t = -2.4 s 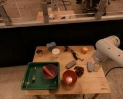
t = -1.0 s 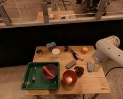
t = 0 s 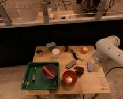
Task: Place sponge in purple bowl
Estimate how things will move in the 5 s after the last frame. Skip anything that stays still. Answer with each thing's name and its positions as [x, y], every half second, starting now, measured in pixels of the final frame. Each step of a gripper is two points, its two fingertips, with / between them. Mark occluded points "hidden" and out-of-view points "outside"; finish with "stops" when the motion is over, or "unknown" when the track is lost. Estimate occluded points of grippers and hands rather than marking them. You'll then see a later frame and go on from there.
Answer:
robot's right gripper: [94, 72]/[91, 58] [88, 67]/[83, 54] [80, 64]/[74, 51] [80, 64]/[74, 51] [79, 63]/[73, 51] [75, 58]/[69, 47] [75, 58]/[69, 47] [71, 53]/[65, 43] [64, 48]/[58, 38] [64, 48]/[58, 38] [61, 47]/[54, 39]

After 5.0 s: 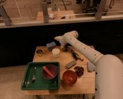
blue sponge: [51, 45] [51, 45] [51, 45] [51, 45] [52, 44] [54, 42] [56, 49] [58, 54] [59, 56] [56, 61] [54, 66]
robot's right gripper: [61, 47]/[54, 39] [58, 48]/[51, 40] [58, 48]/[51, 40] [56, 47]/[52, 43] [55, 44]/[55, 44] [58, 43]/[58, 42] [60, 49]/[60, 48] [64, 54]/[64, 54] [64, 55]/[63, 54] [60, 58]/[60, 58] [59, 62]/[55, 62]

